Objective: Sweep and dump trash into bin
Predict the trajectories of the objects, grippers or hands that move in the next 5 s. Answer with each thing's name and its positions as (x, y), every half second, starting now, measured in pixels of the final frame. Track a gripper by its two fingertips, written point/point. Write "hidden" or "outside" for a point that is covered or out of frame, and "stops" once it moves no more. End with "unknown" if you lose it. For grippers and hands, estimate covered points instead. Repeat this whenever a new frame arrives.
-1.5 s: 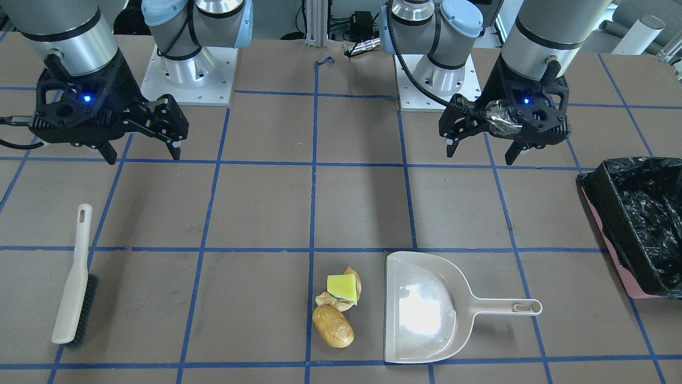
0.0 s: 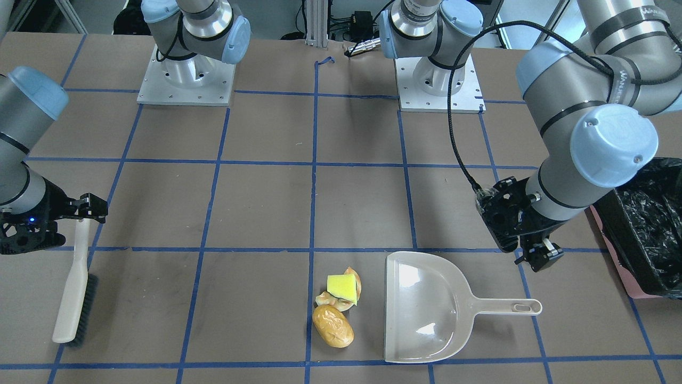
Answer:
white hand brush: (76, 282) (79, 282) (82, 282) (87, 282) (94, 282) (102, 282) (156, 280) (231, 277) (258, 276) (285, 274) (311, 272)
robot's left gripper: (516, 259)/(491, 217) (527, 304)/(512, 259) (518, 318)/(507, 275) (513, 316)/(504, 274) (507, 317)/(499, 277) (503, 312)/(498, 283) (503, 307)/(500, 289) stops
robot's right gripper: (103, 220)/(58, 227) (109, 221)/(68, 228) (105, 221)/(78, 226) (98, 223)/(86, 224) (97, 223)/(84, 224) (114, 224)/(102, 224) (176, 223)/(164, 221) (248, 212)/(236, 211) (291, 209)/(280, 208) (312, 208)/(300, 206) (327, 209)/(316, 208)

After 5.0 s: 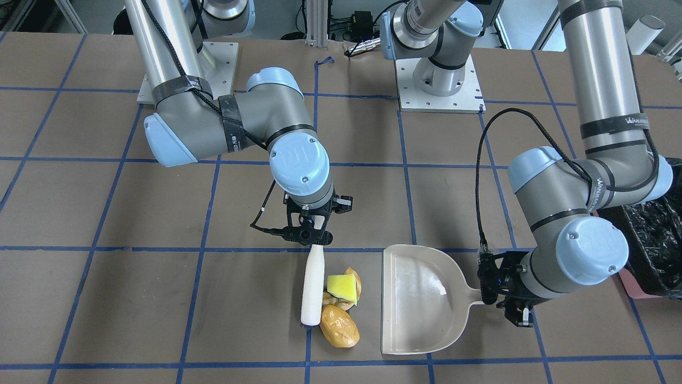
white hand brush: (313, 272) (334, 276) (356, 276) (382, 275) (410, 274) (391, 280) (330, 291) (270, 302) (164, 286) (90, 276) (82, 279)
white dustpan: (437, 299) (437, 299) (437, 299) (437, 299) (437, 299) (437, 300) (438, 302) (439, 303) (484, 278) (535, 250) (598, 219)
yellow-green sponge: (342, 287) (359, 288) (384, 290) (410, 291) (430, 290) (441, 291) (441, 291) (442, 292) (486, 267) (516, 250) hidden
brown potato: (339, 326) (355, 329) (375, 331) (399, 331) (423, 329) (434, 328) (433, 328) (432, 329) (478, 303) (531, 275) (597, 243)
pale curved croissant: (343, 293) (358, 292) (376, 290) (392, 290) (402, 291) (408, 292) (410, 293) (412, 294) (454, 268) (505, 240) (576, 208)
robot's left gripper: (499, 305)/(498, 290) (499, 305)/(497, 290) (499, 305)/(497, 290) (499, 305)/(497, 290) (499, 305)/(497, 290) (499, 305)/(497, 290) (498, 305)/(496, 290) (504, 306)/(501, 291) (536, 289)/(532, 274) (618, 254)/(614, 238) outside
robot's right gripper: (329, 209)/(317, 208) (345, 214)/(334, 213) (366, 215)/(355, 214) (391, 212)/(380, 211) (417, 211)/(405, 211) (426, 210)/(414, 210) (375, 212)/(363, 211) (301, 232)/(288, 229) (186, 230)/(175, 228) (102, 213)/(91, 213) (89, 223)/(78, 223)

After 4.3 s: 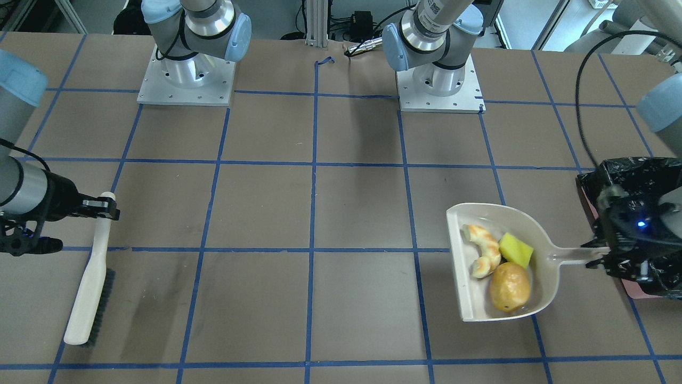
white hand brush: (93, 275) (84, 278) (76, 280) stops
white dustpan: (515, 260) (578, 229) (641, 198) (675, 187) (677, 199) (676, 204) (675, 210) (673, 215) stops
yellow-green sponge: (516, 250) hidden hidden hidden hidden hidden hidden hidden hidden hidden (680, 185)
brown potato: (509, 286) (576, 253) (642, 221) (677, 204) hidden hidden hidden hidden (670, 213) (666, 206) (665, 201)
pale curved croissant: (483, 250) (553, 218) (624, 187) (661, 171) hidden hidden hidden hidden hidden hidden (628, 188)
robot's left gripper: (585, 266)/(581, 251) (680, 225)/(676, 211) outside outside outside outside outside outside outside outside outside
robot's right gripper: (120, 216)/(109, 215) (90, 220)/(78, 220) (90, 224)/(79, 224) (92, 224)/(81, 225) (94, 226)/(82, 226) (96, 226)/(80, 226) (84, 231)/(58, 231) (55, 220)/(7, 216) (23, 178)/outside (35, 162)/outside (131, 153)/(73, 145)

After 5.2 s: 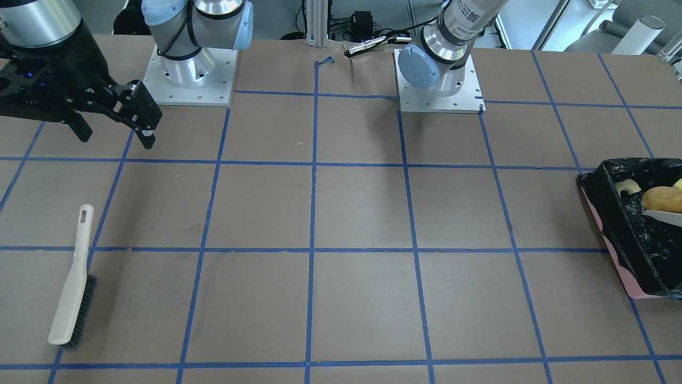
white dustpan: (670, 212) (669, 210) (669, 208) (671, 204) (674, 199) (675, 195) (671, 190) (668, 185) (648, 199) (622, 222) (582, 246)
yellow-green sponge: (680, 185) (676, 188) (673, 189) (672, 186) (671, 183) (668, 182) (659, 191) (650, 200) hidden hidden (648, 202)
brown potato: (664, 199) (644, 199) (630, 201) (629, 204) (628, 207) (627, 210) (627, 210) (627, 210) hidden hidden (627, 210)
robot's left gripper: outside outside outside outside outside outside outside outside outside outside (679, 244)/(671, 231)
robot's right gripper: (151, 145)/(93, 138) (185, 138)/(128, 136) (189, 133)/(132, 132) (189, 130)/(132, 132) (191, 125)/(134, 126) (191, 124)/(134, 126) (189, 129)/(132, 130) (187, 136)/(128, 137) stops

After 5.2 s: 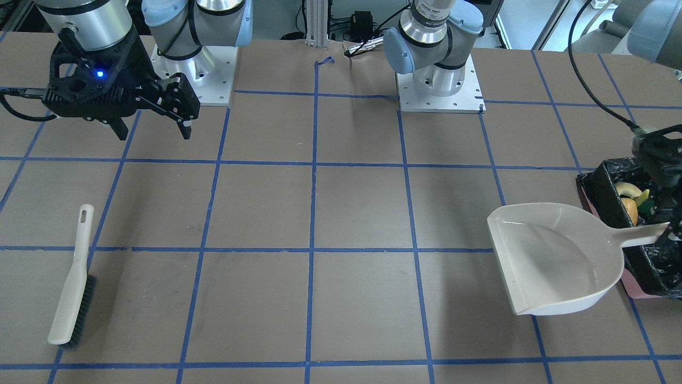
white dustpan: (568, 255) (532, 269) (495, 284) (468, 295) (453, 300) (448, 301) (446, 302) (443, 303) stops
robot's left gripper: (658, 247)/(648, 232) (596, 251)/(589, 235) (566, 286)/(563, 269) (536, 314)/(536, 298) (523, 317)/(523, 302) (516, 315)/(516, 300) (514, 315)/(513, 299) (508, 313)/(507, 297) (504, 311)/(503, 295) (505, 312)/(501, 290) (505, 306)/(494, 282)

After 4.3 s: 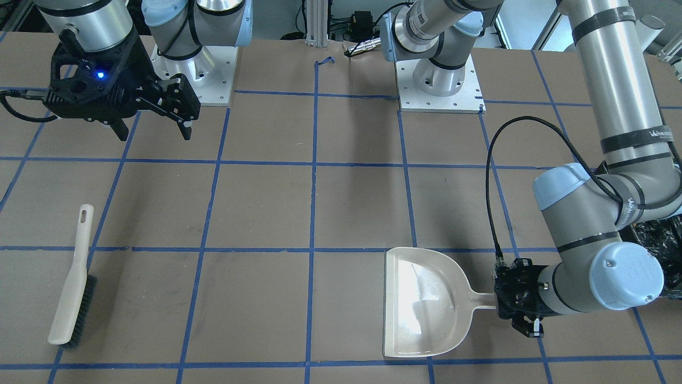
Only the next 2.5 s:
robot's left gripper: (503, 311)/(501, 293) (510, 309)/(502, 285) (490, 290)/(471, 263) (503, 237)/(464, 207) (505, 176)/(460, 156) (499, 143)/(458, 132)

